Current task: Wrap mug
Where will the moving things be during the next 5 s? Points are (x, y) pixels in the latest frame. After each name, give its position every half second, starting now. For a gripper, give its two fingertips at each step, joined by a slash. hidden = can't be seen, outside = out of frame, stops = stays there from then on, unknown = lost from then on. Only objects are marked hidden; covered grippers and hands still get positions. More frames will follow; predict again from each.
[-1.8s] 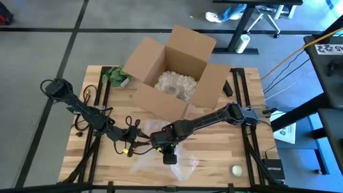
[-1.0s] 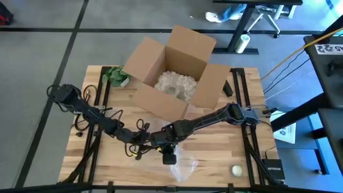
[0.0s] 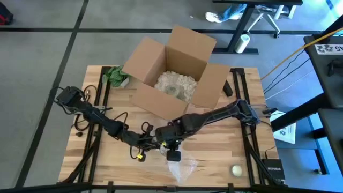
bubble wrap sheet: (173, 150) (172, 150) (170, 150) (167, 150) stops
left gripper: (160, 145)/(160, 147) (160, 146)/(160, 148) (160, 146)/(159, 149) (156, 149)/(156, 151) (158, 148)/(157, 150) (161, 145)/(160, 148) (163, 144)/(163, 146) (160, 147)/(159, 149) (154, 150)/(153, 152) (161, 153)/(160, 155) (165, 149)/(164, 152)
right gripper: (166, 150)/(169, 144) (177, 154)/(177, 148) (177, 164)/(180, 159) (167, 161)/(170, 157) (164, 156)/(167, 152) (163, 150)/(166, 147) (163, 145)/(165, 143) (167, 146)/(169, 143) stops

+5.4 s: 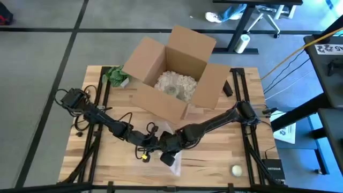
bubble wrap sheet: (168, 148) (168, 148) (167, 148) (164, 148) (158, 150) (154, 150) (153, 150) (153, 150) (153, 150) (152, 151) (152, 153)
left gripper: (165, 146)/(164, 148) (166, 147)/(164, 149) (166, 147)/(165, 149) (166, 147)/(165, 149) (156, 149)/(155, 150) (143, 146)/(142, 147) (133, 140)/(133, 142) (129, 135)/(129, 138) (129, 131)/(129, 136) (133, 135)/(133, 138) (140, 143)/(140, 145)

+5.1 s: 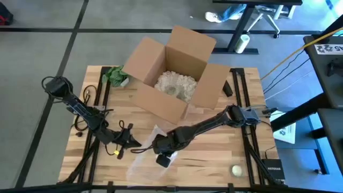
left gripper: (141, 145)/(141, 146) (148, 149)/(147, 150) (151, 148)/(150, 150) (155, 150)/(154, 152) (159, 153)/(158, 155) (162, 154)/(161, 156) (163, 153)/(162, 155) (160, 154)/(158, 158) (155, 154)/(152, 160) (146, 148)/(145, 153) (140, 148)/(139, 152)
right gripper: (159, 148)/(161, 146) (157, 149)/(159, 146) (156, 149)/(158, 147) (155, 149)/(157, 146) (151, 149)/(153, 144) (150, 149)/(151, 143) (151, 151)/(152, 144) (151, 152)/(152, 146) (152, 151)/(154, 148) stops

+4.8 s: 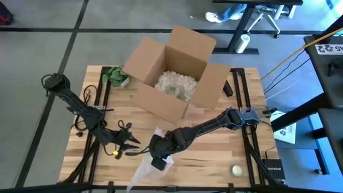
bubble wrap sheet: (152, 157) (150, 156) (148, 155) (146, 152) (145, 150) (146, 150) (148, 149) (149, 148) stops
left gripper: (141, 143)/(140, 148) (139, 154)/(138, 159) (137, 162)/(136, 166) (134, 158)/(134, 162) (131, 147)/(131, 152) (130, 152)/(130, 157) (132, 158)/(131, 163) (135, 161)/(134, 165) (133, 160)/(133, 162) (137, 155)/(136, 158) (141, 149)/(140, 151)

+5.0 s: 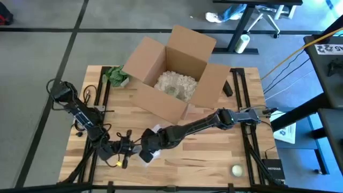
left gripper: (141, 149)/(140, 151) (142, 149)/(141, 151) (142, 149)/(142, 151) (143, 149)/(142, 151) (143, 148)/(143, 151) (143, 150)/(141, 154) (144, 146)/(142, 154) (135, 145)/(132, 151) (136, 148)/(134, 153) (136, 149)/(136, 154) (138, 145)/(137, 151)
right gripper: (148, 147)/(151, 145) (148, 148)/(149, 144) (145, 149)/(147, 142) (141, 147)/(144, 141) (141, 144)/(143, 140) (143, 143)/(145, 140) (145, 143)/(147, 140) (146, 144)/(148, 141) (148, 144)/(150, 142) (150, 145)/(152, 143) (154, 148)/(157, 147)

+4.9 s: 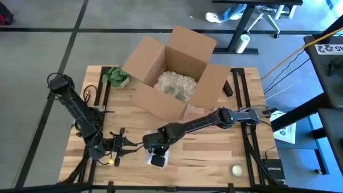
white mug: (157, 153) (153, 152) (149, 151) (155, 151) (159, 152) (158, 152) (157, 152) stops
left gripper: (138, 145)/(137, 151) (138, 146)/(137, 151) (138, 146)/(137, 152) (145, 148)/(144, 154) (149, 148)/(148, 155) (148, 146)/(147, 153) (147, 145)/(146, 151) (150, 148)/(149, 152) (153, 150)/(152, 153) stops

